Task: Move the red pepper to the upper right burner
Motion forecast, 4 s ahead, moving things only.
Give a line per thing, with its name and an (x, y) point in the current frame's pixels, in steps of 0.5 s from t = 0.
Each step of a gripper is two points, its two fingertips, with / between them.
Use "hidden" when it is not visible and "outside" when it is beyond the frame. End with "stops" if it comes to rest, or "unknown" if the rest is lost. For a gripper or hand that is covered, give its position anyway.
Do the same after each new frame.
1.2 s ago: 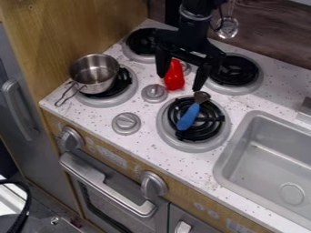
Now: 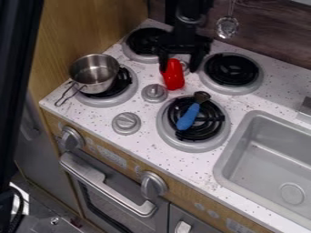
red pepper: (173, 74) (173, 74) (173, 74) (172, 74) (174, 68) (204, 62) (224, 59) (227, 63) (227, 65)
black robot gripper: (163, 72)/(192, 72) (160, 77)/(188, 74) (159, 83)/(186, 79) (160, 90)/(186, 87) (160, 82)/(184, 86) (189, 75)/(213, 81) (209, 72)/(232, 80) (212, 73)/(238, 82) (209, 71)/(239, 80)

